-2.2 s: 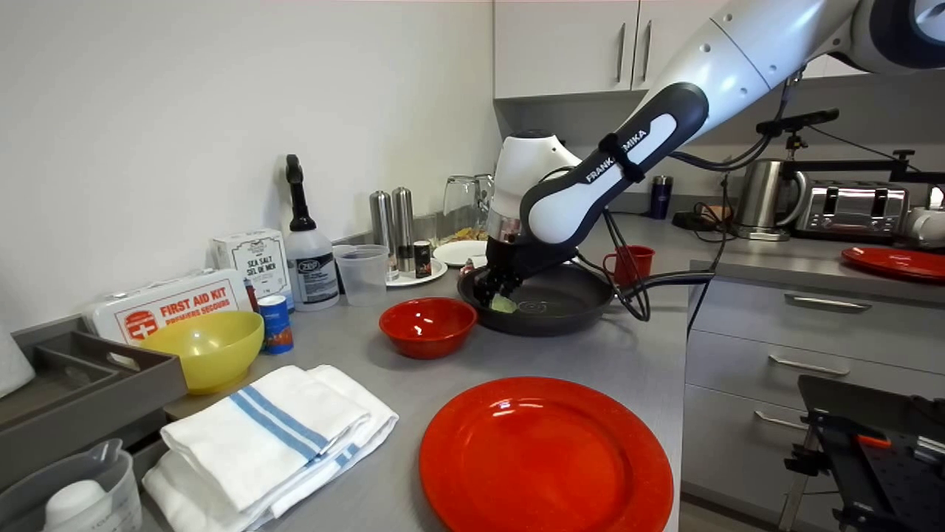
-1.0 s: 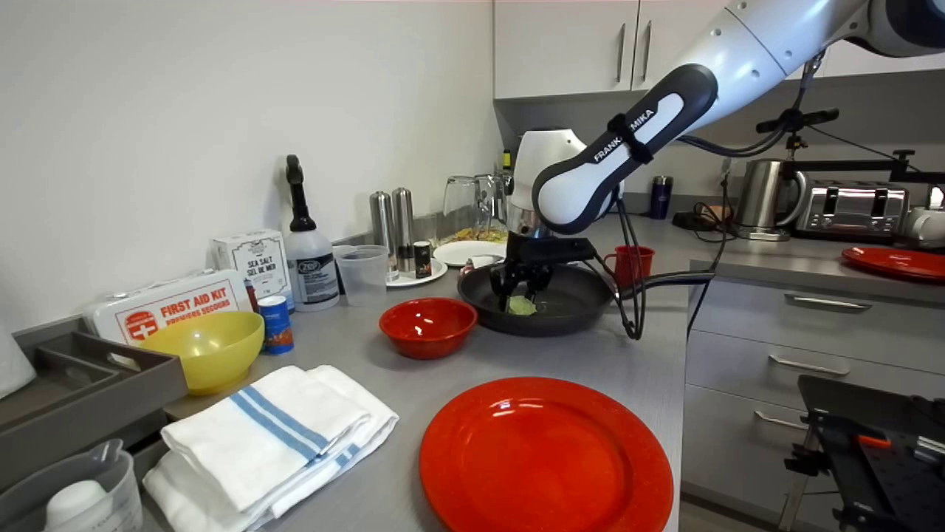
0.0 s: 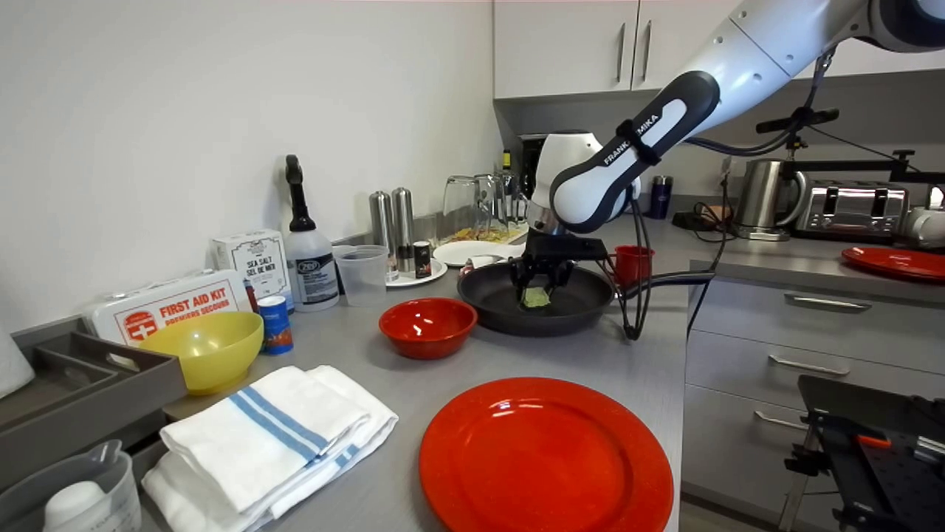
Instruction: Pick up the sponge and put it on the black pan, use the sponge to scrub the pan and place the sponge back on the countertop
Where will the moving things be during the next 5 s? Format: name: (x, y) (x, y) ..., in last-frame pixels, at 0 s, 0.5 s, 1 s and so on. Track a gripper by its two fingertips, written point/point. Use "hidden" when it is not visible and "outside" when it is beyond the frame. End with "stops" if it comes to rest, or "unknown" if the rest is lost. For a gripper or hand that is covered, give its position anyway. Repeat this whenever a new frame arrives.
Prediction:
gripper: (543, 302)/(522, 302) (529, 313)/(507, 313) (531, 312)/(510, 312) (550, 306)/(529, 306) (561, 302)/(540, 303) (554, 306)/(533, 307) (546, 312)/(524, 313) (551, 309)/(529, 309) (564, 300)/(543, 301) (567, 299)/(546, 299) (553, 307)/(531, 307)

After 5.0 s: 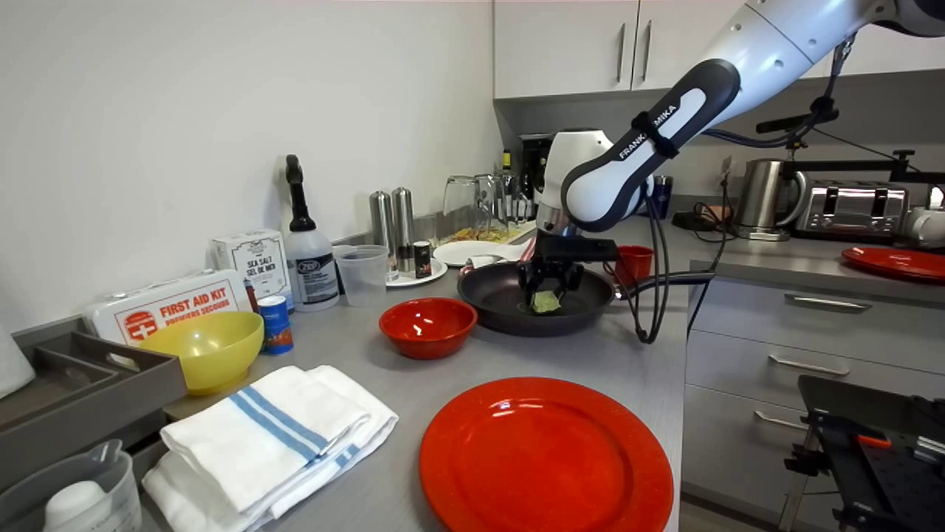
green sponge: (545, 300) (540, 301) (532, 296) (522, 293) (512, 297) (513, 294) (513, 291) (517, 288) (525, 288) (534, 290) (547, 292)
gripper: (553, 307)/(531, 307) (548, 309)/(526, 310) (540, 302)/(519, 303) (530, 300)/(509, 300) (519, 304)/(498, 305) (509, 309)/(488, 311) (515, 302)/(494, 304) (525, 294)/(506, 295) (532, 297)/(512, 295) (543, 301)/(523, 296) (558, 305)/(537, 299)

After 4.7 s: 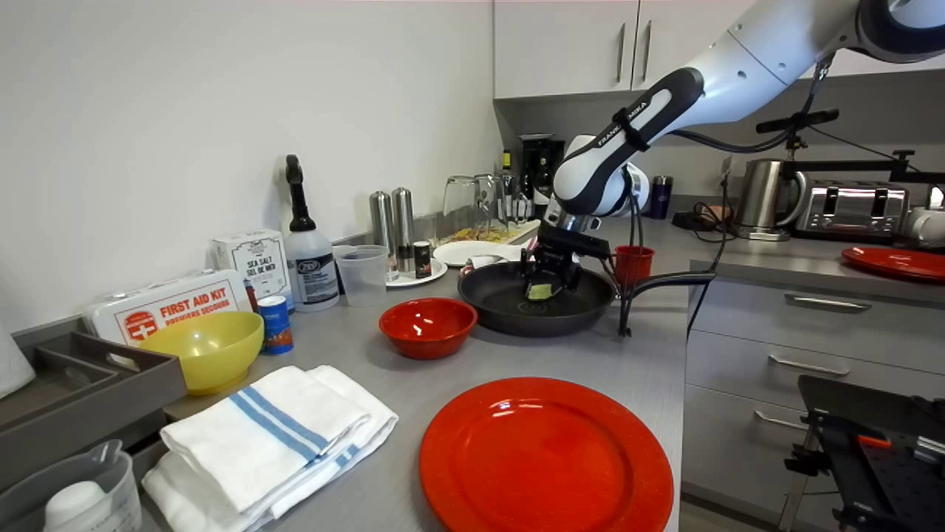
green sponge: (539, 291) (553, 294) (564, 296) (559, 298) (552, 303) (555, 301) (560, 298) (566, 295) (558, 299) (548, 306) (549, 305)
black frying pan: (543, 297) (555, 300) (564, 301) stops
gripper: (549, 303)/(528, 298) (567, 306)/(546, 301) (575, 308)/(553, 303) (570, 309)/(548, 305) (557, 317)/(535, 313) (557, 317)/(534, 314) (570, 307)/(548, 305) (577, 303)/(555, 300) (569, 307)/(547, 305) (550, 321)/(527, 319) (546, 324)/(524, 323)

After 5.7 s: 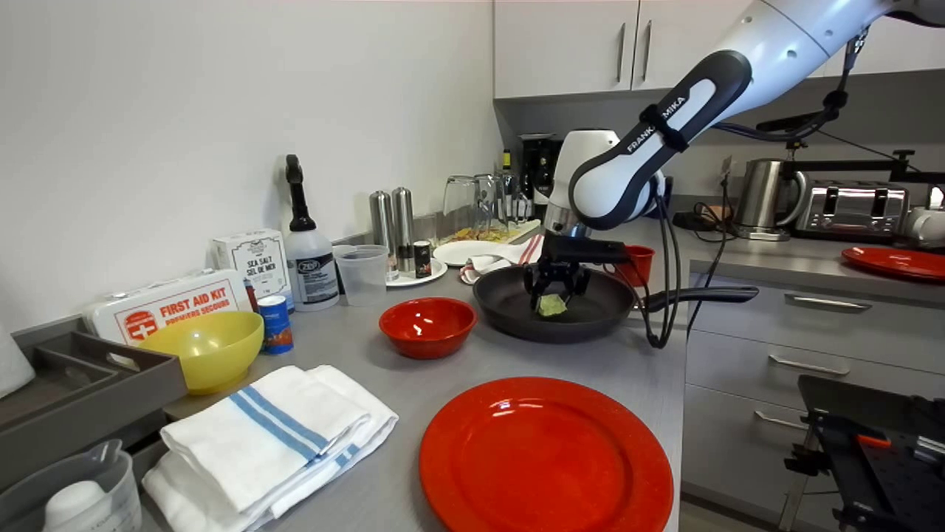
green sponge: (551, 304) (553, 303) (555, 302) (552, 299) (546, 288) (536, 271) (537, 261) (555, 267) (577, 298) (588, 310) (601, 322)
gripper: (558, 312)/(537, 312) (563, 309)/(541, 309) (563, 309)/(541, 309) (562, 309)/(540, 309) (550, 292)/(529, 292) (537, 277)/(516, 277) (535, 270)/(516, 268) (554, 279)/(536, 278) (576, 310)/(559, 311) (588, 322)/(571, 324) (597, 331)/(583, 335)

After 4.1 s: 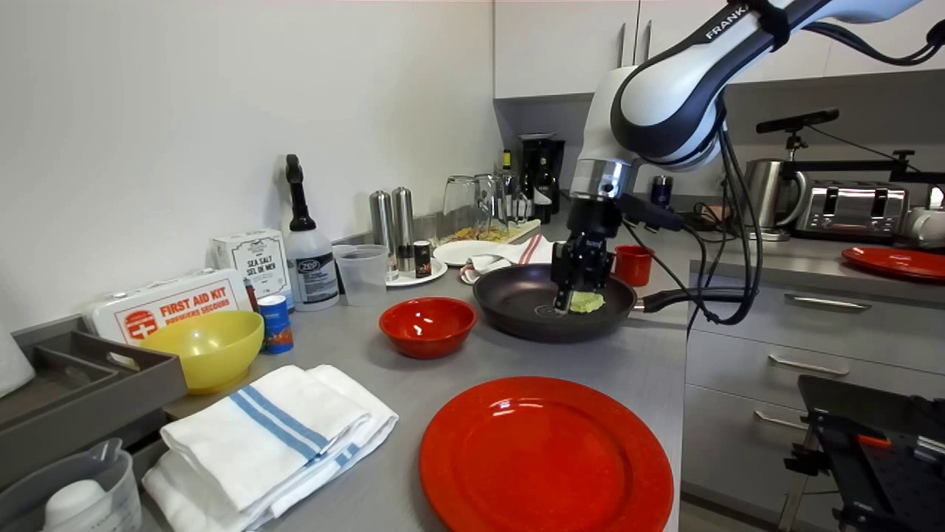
green sponge: (580, 303) (589, 311) (604, 324) (616, 336) (620, 347) (620, 357) (621, 365) stops
gripper: (579, 313)/(561, 314) (588, 322)/(572, 324) (600, 334)/(586, 337) (613, 345)/(602, 350) (618, 353)/(610, 360) (613, 358)/(604, 365) (618, 374)/(609, 383) (618, 375)/(608, 384) (620, 365)/(605, 379) (613, 341)/(600, 356) (608, 296)/(593, 312)

